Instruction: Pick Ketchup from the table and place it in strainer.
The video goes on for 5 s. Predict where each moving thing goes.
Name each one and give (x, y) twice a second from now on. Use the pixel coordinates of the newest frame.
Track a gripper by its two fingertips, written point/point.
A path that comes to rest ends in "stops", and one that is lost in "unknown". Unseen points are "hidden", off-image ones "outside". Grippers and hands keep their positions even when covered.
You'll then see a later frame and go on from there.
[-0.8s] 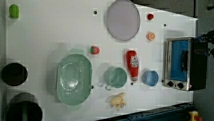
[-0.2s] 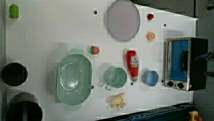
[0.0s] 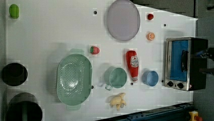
red plush ketchup bottle: (133, 65) (133, 65) (133, 65) (133, 65) (138, 63) (145, 60) (153, 57) (137, 65) (102, 78) (78, 80) (73, 78)
black two-finger gripper: (191, 56)/(200, 70) (157, 61)/(163, 65) (139, 62)/(144, 61) (131, 63)/(137, 63) (132, 62)/(138, 62) (138, 58)/(144, 59) (144, 55)/(150, 56) (127, 64)/(134, 65) (92, 77)/(99, 78) (74, 81)/(80, 81) (86, 77)/(92, 77)

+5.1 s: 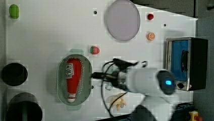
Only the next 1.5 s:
black two-finger gripper: (91, 75)/(97, 76) (156, 56)/(166, 68) outside (205, 53)/(211, 71)

